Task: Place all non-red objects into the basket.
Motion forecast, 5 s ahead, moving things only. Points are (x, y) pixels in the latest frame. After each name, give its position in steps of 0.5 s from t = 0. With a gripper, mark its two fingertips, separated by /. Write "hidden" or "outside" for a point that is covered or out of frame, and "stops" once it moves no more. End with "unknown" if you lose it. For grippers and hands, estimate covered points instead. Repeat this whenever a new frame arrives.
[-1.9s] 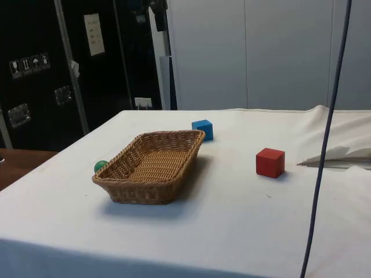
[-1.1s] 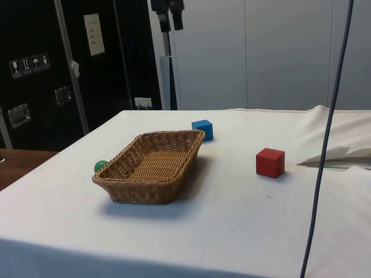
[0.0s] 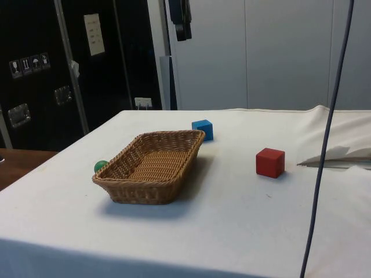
black robot gripper: (181, 41)/(188, 38) (183, 42)/(189, 40) (186, 45)/(191, 43) (190, 50)/(193, 47) (194, 57)/(195, 54) (197, 65)/(197, 61) (198, 71)/(197, 66) (197, 78)/(196, 73) (195, 86)/(194, 81) (194, 94)/(194, 88) (197, 99)/(196, 93)

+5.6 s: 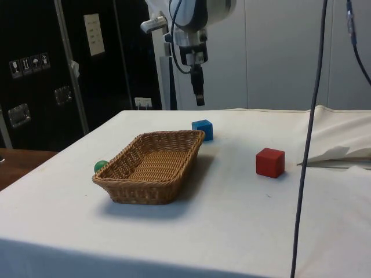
black robot gripper: (201, 105)/(199, 99) (205, 107)/(203, 100) (204, 107)/(203, 101) (207, 112)/(202, 105) (208, 115)/(202, 108) (205, 122)/(197, 115) (206, 126)/(196, 119) (205, 131)/(195, 123) (205, 135)/(195, 127) (205, 135)/(197, 129) (203, 126)/(197, 120)

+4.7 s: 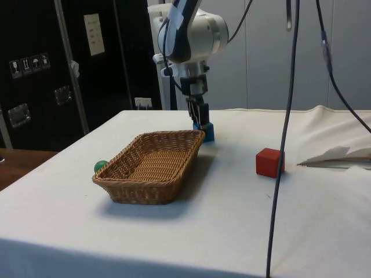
blue cube: (203, 132) (201, 117) (198, 102) (195, 87) (185, 78) (174, 71) (167, 77) (163, 84) (159, 89) (157, 95) (157, 106)
black robot gripper: (205, 135)/(198, 129) (202, 119)/(196, 114) (198, 104)/(193, 100) (195, 89)/(191, 85) (185, 80)/(182, 76) (174, 74)/(172, 70) (165, 79)/(166, 75) (160, 86)/(162, 82) (156, 92)/(159, 87) (154, 99)/(157, 93) (153, 110)/(157, 104)

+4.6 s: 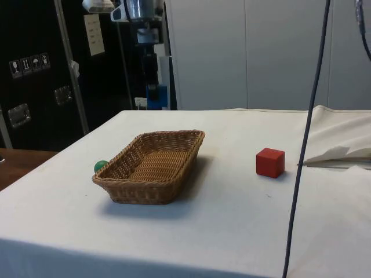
blue cube: (157, 97) (157, 108) (155, 124) (153, 139) (151, 148) (148, 155) (146, 161) stops
black robot gripper: (153, 100)/(157, 94) (152, 112)/(157, 106) (150, 128)/(155, 121) (148, 144)/(154, 136) (146, 152)/(152, 143) (143, 158)/(150, 149) (140, 163)/(149, 153) (136, 152)/(146, 139) (127, 136)/(140, 125) (108, 135)/(125, 125) (94, 137)/(112, 126)

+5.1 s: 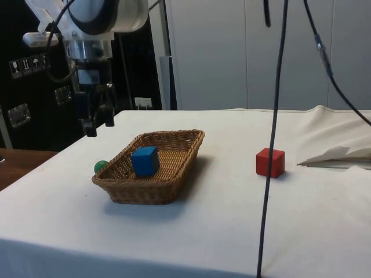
green ball: (103, 169) (103, 169) (102, 169) (101, 169) (100, 169) (101, 169) (101, 169) (101, 169) (101, 169) (101, 169) (100, 159)
black robot gripper: (92, 137)/(110, 126) (86, 145)/(104, 136) (85, 165)/(103, 154) (85, 177)/(100, 162) (83, 176)/(98, 160) (82, 168)/(98, 156) (88, 167)/(102, 155) (92, 172)/(105, 159) (94, 177)/(106, 163) (96, 177)/(104, 166) (96, 167)/(103, 158)

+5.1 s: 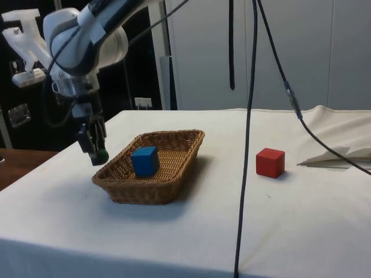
green ball: (100, 156) (102, 135) (111, 121) (121, 122) (135, 126) (149, 130) (156, 133) (163, 138) (172, 149) (174, 155) (177, 160)
black robot gripper: (96, 165)/(103, 155) (98, 143)/(105, 135) (107, 128)/(113, 120) (117, 130)/(124, 122) (131, 134)/(137, 125) (144, 137)/(151, 128) (152, 141)/(158, 131) (159, 145)/(166, 136) (167, 155)/(174, 145) (164, 144)/(173, 135) (161, 133)/(172, 125)

